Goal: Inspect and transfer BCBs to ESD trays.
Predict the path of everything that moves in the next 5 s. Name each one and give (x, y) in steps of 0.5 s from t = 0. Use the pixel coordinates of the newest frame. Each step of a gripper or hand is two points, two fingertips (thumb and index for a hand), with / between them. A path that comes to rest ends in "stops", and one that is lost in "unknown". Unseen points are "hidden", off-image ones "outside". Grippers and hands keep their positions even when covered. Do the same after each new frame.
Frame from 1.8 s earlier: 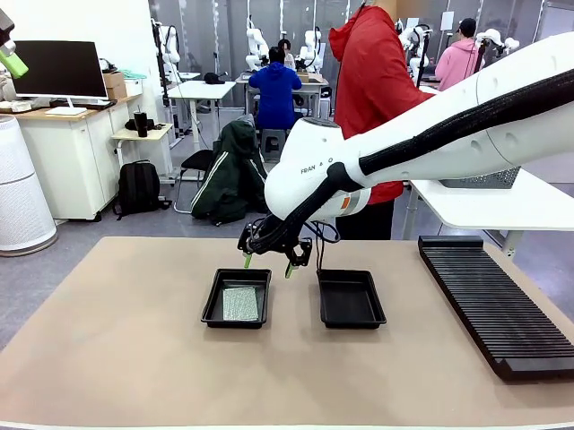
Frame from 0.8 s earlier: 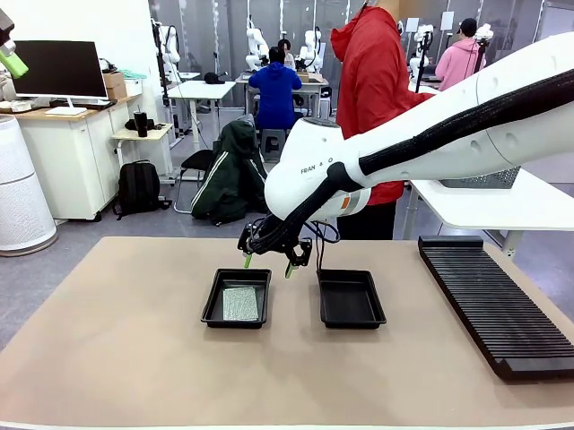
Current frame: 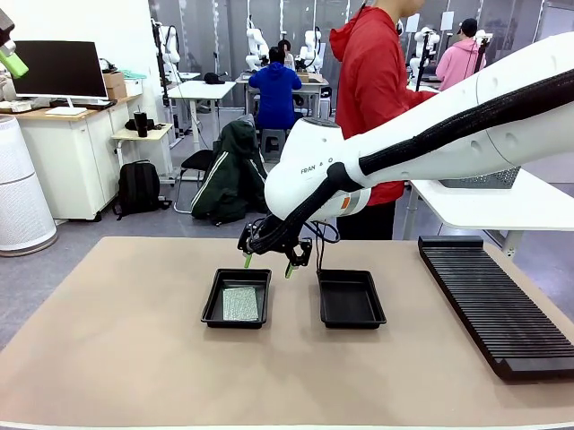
robot's left gripper: (20, 75)/outside (73, 103)/(29, 121) (181, 176)/(137, 184) (222, 232)/(180, 237) (231, 267)/(191, 270) (230, 286)/(192, 285) (227, 294)/(191, 291) (228, 295)/(192, 292) (228, 294)/(192, 291) (226, 296)/(195, 294) (225, 298)/(203, 296)
robot's right gripper: (286, 274)/(249, 264) (293, 268)/(256, 255) (318, 262)/(283, 243) (323, 262)/(289, 243) stops

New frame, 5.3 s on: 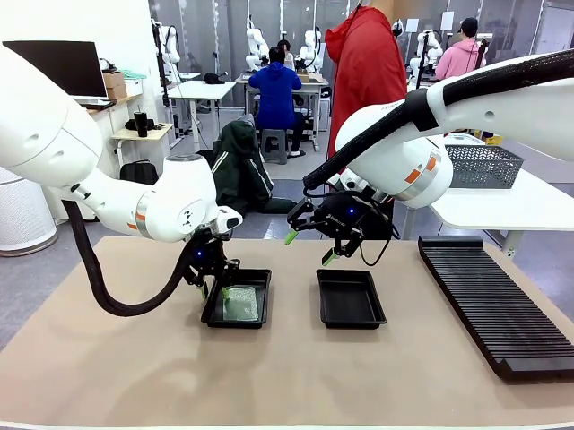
black plastic tray: (237, 298) (235, 299) (234, 299) (233, 299) (229, 294) (222, 285) (215, 277) (170, 271) (120, 276) (97, 287) (94, 297)
green circuit board: (240, 304) (239, 305) (236, 305) (235, 305) (231, 300) (225, 292) (219, 283) (173, 278) (120, 283) (95, 295) (92, 305)
hand on the left: outside outside outside outside outside outside outside (468, 151)/(464, 157) (479, 161)/(476, 168) (478, 163)/(476, 169) (482, 159)/(478, 165)
robot's left gripper: (224, 297)/(208, 296) (217, 296)/(212, 296) (214, 295)/(213, 295) (214, 295)/(213, 295) (214, 295)/(213, 295) (215, 294)/(214, 294) (203, 278)/(202, 278) (153, 271)/(152, 272) (96, 276)/(95, 276) (76, 287)/(75, 288) (76, 297)/(75, 297)

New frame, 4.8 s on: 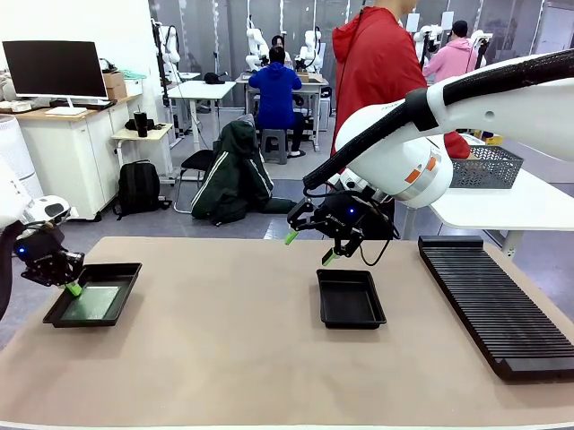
hand on the left: (480, 163)/(477, 169) (484, 152)/(480, 158) outside outside outside outside outside outside outside outside outside
robot's left gripper: (75, 294)/(74, 294) (78, 298)/(76, 298) (79, 299)/(78, 299) (79, 299)/(78, 299) (88, 296)/(67, 300) (91, 288)/(58, 293) (89, 265)/(50, 267) (95, 240)/(53, 240) stops

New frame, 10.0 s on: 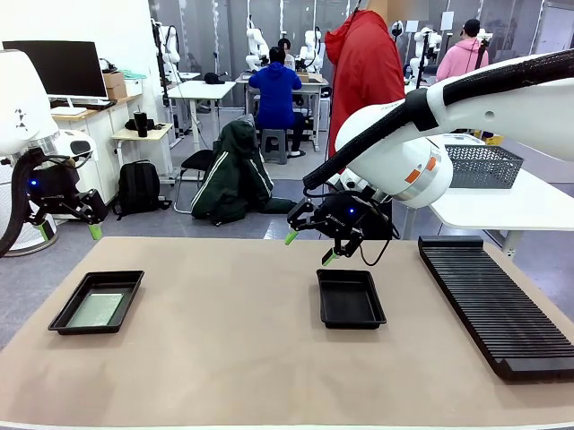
green circuit board: hidden hidden hidden (466, 175) (485, 242) (485, 274) stops
hand on the left: outside outside outside (332, 171)/(328, 180) (312, 188)/(306, 198) (310, 193)/(304, 203) (306, 203)/(300, 212) (296, 226)/(291, 235) (305, 236)/(301, 244) (338, 234)/(333, 242) (361, 222)/(355, 230)
hand on the right: outside outside outside (466, 162)/(471, 166) (487, 227)/(490, 232) (488, 261)/(490, 267) (475, 247)/(480, 254) (439, 201)/(444, 205) outside outside outside
robot's right gripper: (322, 262)/(288, 242) (322, 262)/(288, 242) (322, 262)/(288, 242) (322, 262)/(288, 242) (322, 262)/(288, 242) (322, 262)/(288, 242) (322, 262)/(288, 242) (322, 262)/(288, 242) (322, 262)/(288, 242) (325, 259)/(290, 241) (411, 218)/(373, 213)

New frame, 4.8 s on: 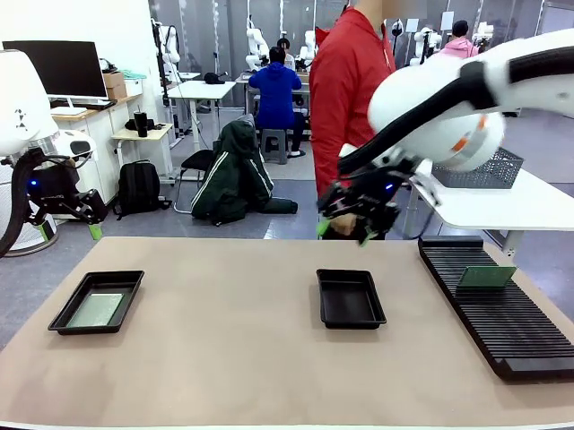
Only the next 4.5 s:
hand on the left: (354, 227)/(348, 235) (372, 215)/(366, 222) (389, 207)/(384, 213) (400, 214)/(394, 220) (402, 218)/(396, 224) (404, 222)/(398, 228) (404, 228)/(397, 235) (407, 223)/(399, 238) (412, 215)/(402, 236) (411, 216)/(402, 238)
robot's right gripper: (364, 241)/(326, 230) (486, 175)/(458, 180) (555, 128)/(569, 145) outside outside (572, 127)/outside (526, 179)/(552, 199) (490, 233)/(510, 255) (482, 251)/(501, 274) (482, 257)/(498, 282)

